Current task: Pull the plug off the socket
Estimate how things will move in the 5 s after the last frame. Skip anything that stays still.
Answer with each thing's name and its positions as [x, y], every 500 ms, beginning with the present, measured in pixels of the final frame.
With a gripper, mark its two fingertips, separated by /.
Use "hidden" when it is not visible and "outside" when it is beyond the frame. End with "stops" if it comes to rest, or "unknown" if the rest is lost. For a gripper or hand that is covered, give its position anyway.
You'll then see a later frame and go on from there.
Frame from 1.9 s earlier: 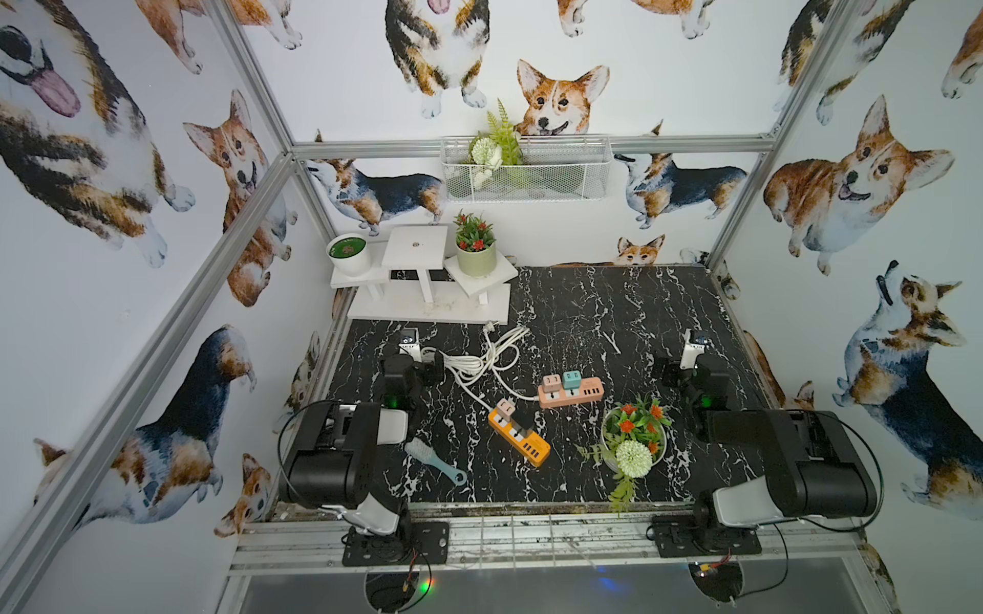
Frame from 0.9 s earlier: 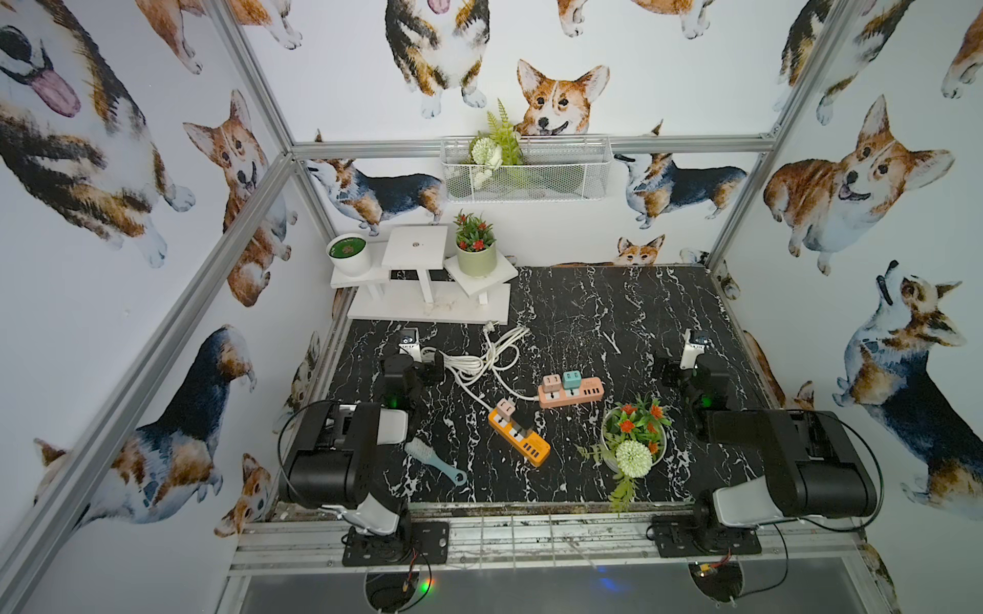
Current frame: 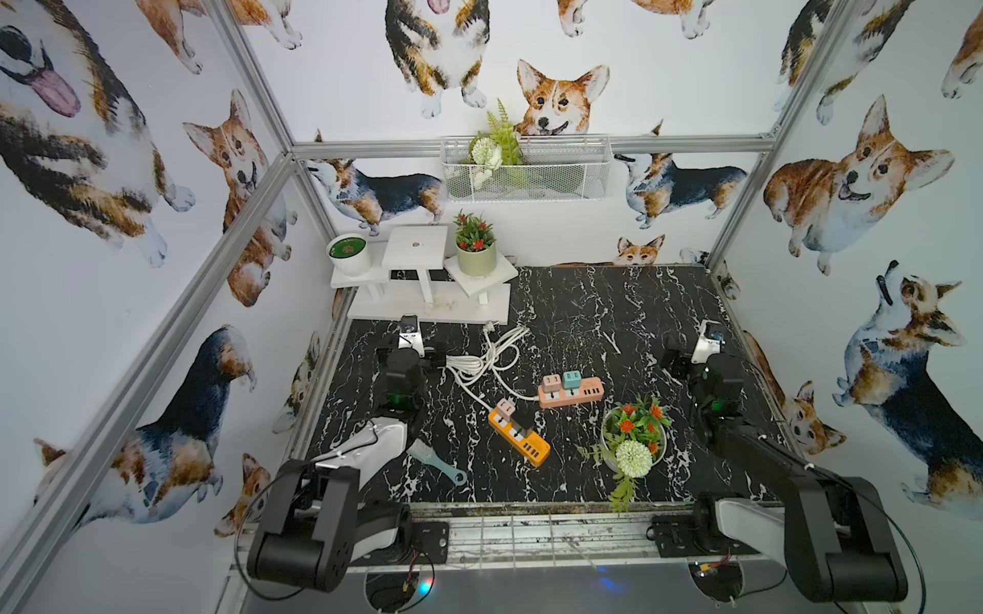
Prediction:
robot's left gripper: [393, 334]/[433, 332] [354, 268]/[394, 245] [389, 328]/[428, 303] [413, 364]/[454, 341] [423, 389]/[464, 366] [440, 414]/[478, 393] [469, 412]/[504, 390] [482, 415]/[512, 393] stops
robot's right gripper: [670, 337]/[710, 343] [756, 241]/[786, 271] [705, 286]/[737, 316] [667, 309]/[707, 329] [620, 343]/[665, 348] [586, 383]/[628, 375] [564, 406]/[601, 392] [547, 421]/[581, 401] [538, 423]/[566, 404] [533, 436]/[558, 417] [537, 452]/[559, 432]

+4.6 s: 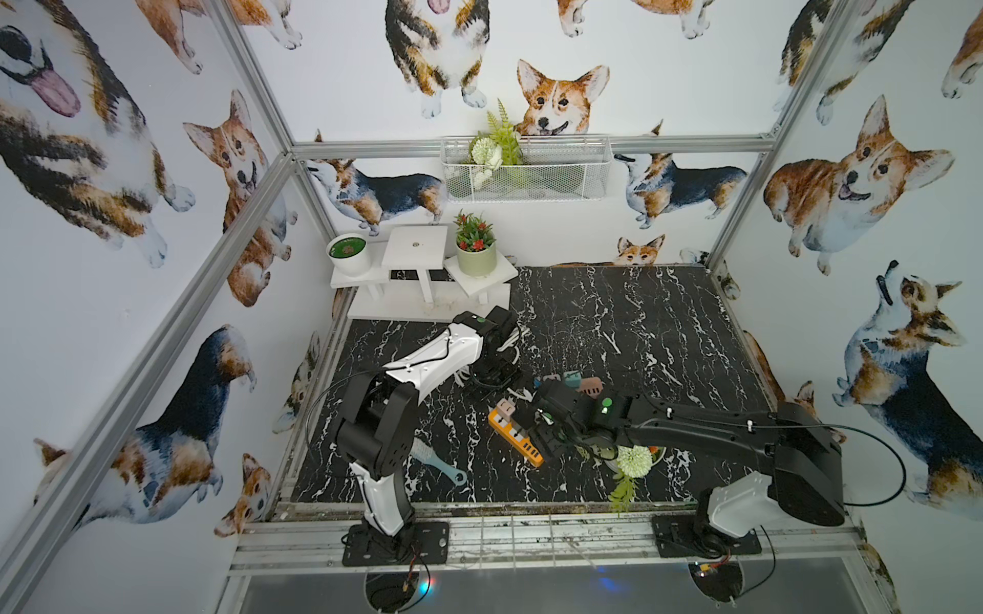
pink plug adapter: [505, 408] [505, 408] [505, 408] [505, 410] [507, 410] [508, 407] [507, 404] [496, 395] [461, 386] [424, 391] [411, 400]
robot's left gripper: [489, 411]/[513, 390] [488, 414]/[510, 394] [490, 415]/[510, 398] [493, 419]/[511, 403] [501, 417]/[510, 407] [502, 414]/[508, 407] [501, 406]/[508, 399] [495, 397]/[502, 390] [452, 388]/[459, 381] [414, 393]/[422, 386] [406, 397]/[414, 393]
robot's right gripper: [533, 442]/[557, 423] [536, 454]/[558, 434] [526, 450]/[545, 433] stops

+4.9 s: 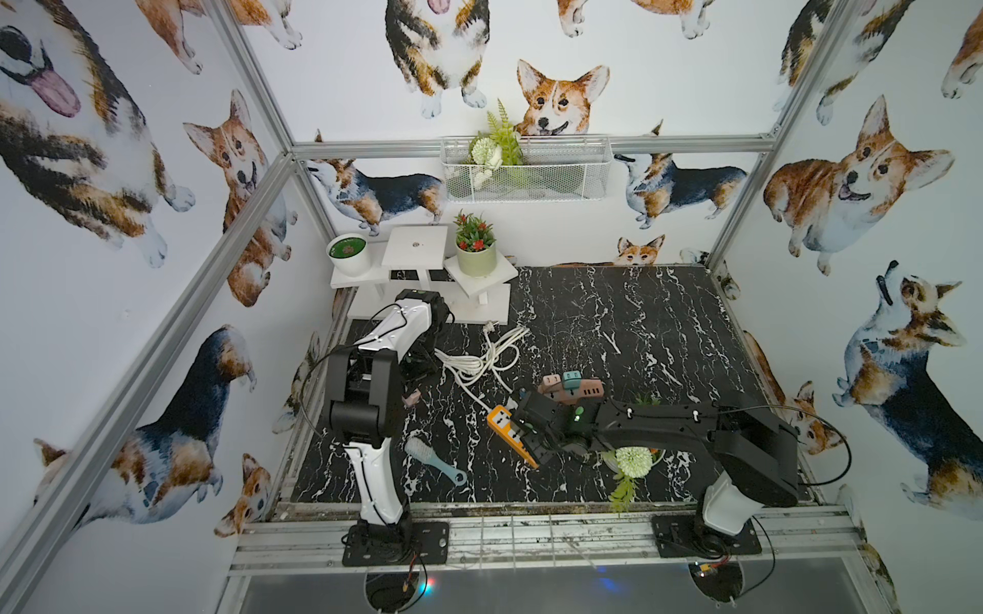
robot's left gripper: [407, 397]/[415, 392] [411, 398]/[419, 395] [413, 399]/[421, 398] [419, 398]/[434, 394] [417, 387]/[435, 380] [449, 391]/[473, 378] [474, 408]/[498, 391] [497, 423]/[518, 405] [510, 427]/[527, 409] [518, 429]/[529, 415] [519, 430]/[530, 417]
robot's right gripper: [527, 447]/[544, 433] [527, 447]/[544, 432] [527, 447]/[544, 433] [527, 447]/[544, 433] [528, 447]/[544, 433] [532, 448]/[549, 434] [536, 445]/[552, 432] [545, 457]/[558, 445] stops

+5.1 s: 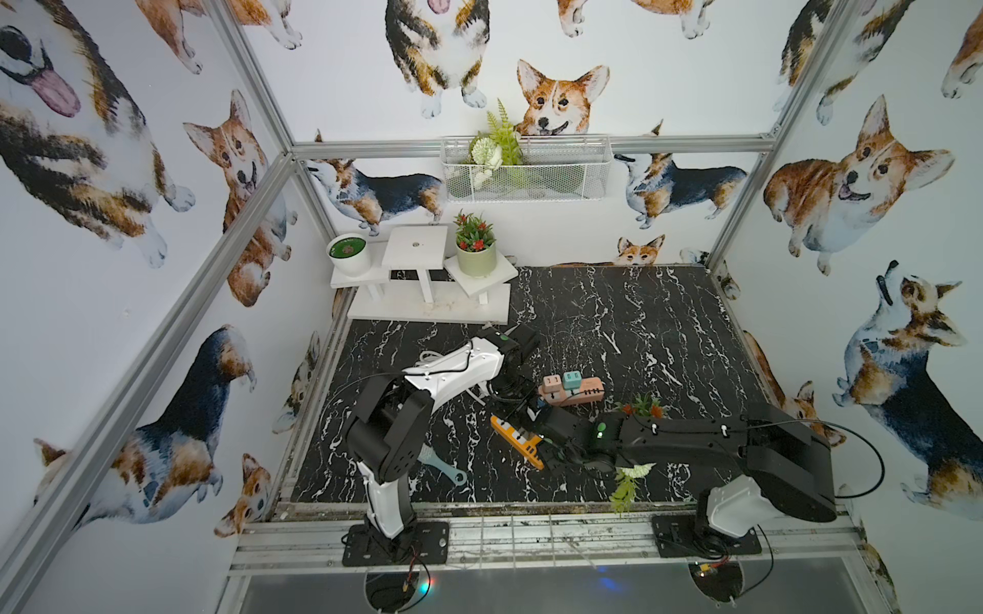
black plug adapter: [521, 421] [521, 421] [519, 420] [518, 419] [518, 419] [518, 419] [518, 419] [515, 414] [513, 405] stops
robot's left gripper: [519, 430]/[529, 417] [521, 428]/[527, 421] [521, 426]/[527, 419] [517, 424]/[523, 416] [517, 425]/[524, 417] [519, 428]/[528, 418] [521, 428]/[527, 421] [516, 424]/[521, 415] [514, 414]/[520, 406] [515, 419]/[520, 410] [509, 410]/[514, 402]
robot's right gripper: [540, 455]/[552, 446] [540, 456]/[552, 447] [540, 456]/[552, 447] [538, 454]/[550, 445] [537, 453]/[549, 444] [537, 453]/[549, 444] [537, 453]/[549, 444] [535, 451]/[547, 443] [531, 444]/[544, 436] stops

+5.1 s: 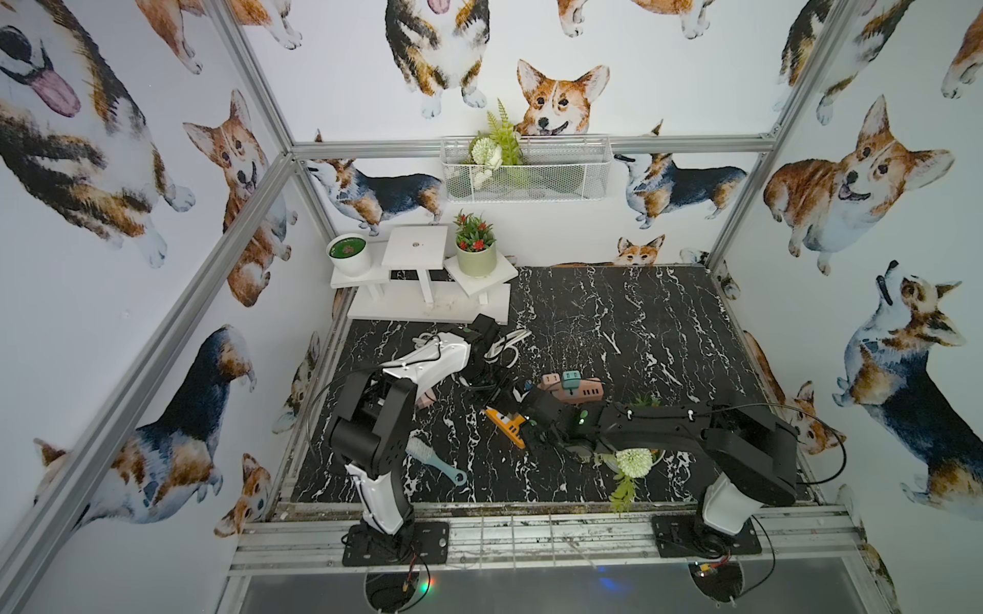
black plug adapter: [505, 404] [510, 407] [513, 407] [514, 402] [515, 399] [518, 399] [518, 399] [517, 399] [515, 394] [510, 381] [509, 378]
robot's left gripper: [509, 413]/[514, 405] [514, 415]/[519, 406] [516, 416]/[521, 408] [518, 410]/[523, 402] [516, 408]/[522, 400] [520, 409]/[526, 401] [521, 408]/[527, 399] [522, 407]/[527, 398] [522, 403]/[526, 394] [520, 392]/[525, 383] [513, 388]/[519, 380]
robot's right gripper: [524, 440]/[536, 433] [528, 442]/[546, 431] [531, 445]/[551, 431] [525, 442]/[551, 425] [531, 441]/[552, 426] [526, 425]/[547, 415] [529, 420]/[541, 417] [536, 420]/[544, 418] [534, 419]/[540, 418] [533, 416]/[538, 415] [535, 419]/[549, 416]

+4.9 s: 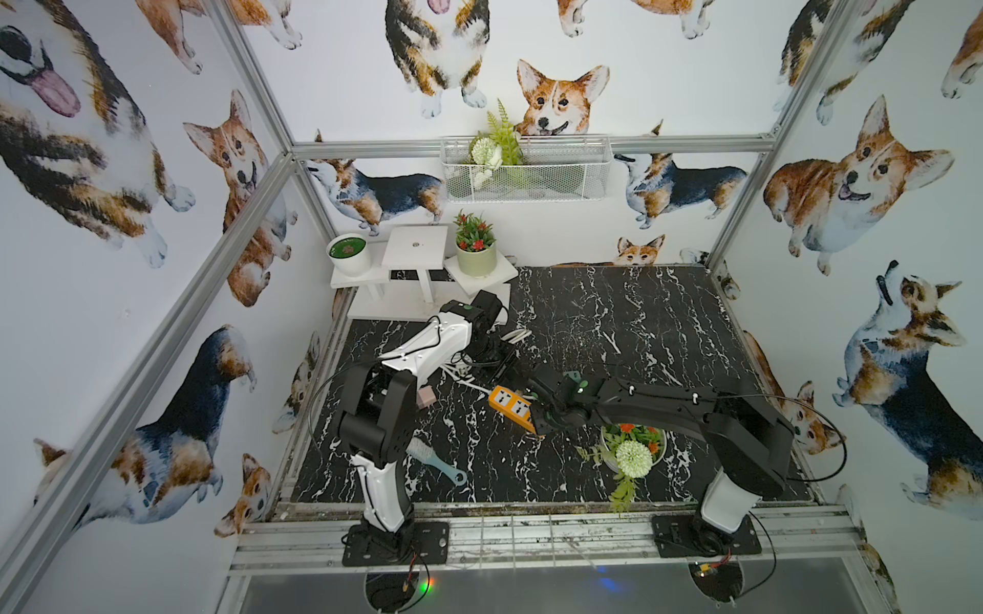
black plug adapter: [511, 378] [498, 379] [467, 392] [437, 402] [456, 410] [463, 414] stops
robot's left gripper: [515, 388]/[521, 379] [500, 386]/[506, 378] [464, 394]/[473, 389] [423, 401]/[433, 400] [435, 408]/[444, 410] [440, 417]/[448, 419] [436, 419]/[447, 423] [441, 414]/[460, 418] [442, 401]/[470, 404] [469, 367]/[503, 368] [500, 371]/[525, 369]
robot's right gripper: [534, 421]/[548, 418] [536, 406]/[551, 402] [546, 400]/[561, 396] [553, 395]/[569, 390] [567, 390]/[584, 385] [573, 391]/[590, 387] [579, 391]/[596, 387] [580, 390]/[598, 387] [590, 382]/[608, 380] [605, 378]/[622, 379] [593, 367]/[609, 368]

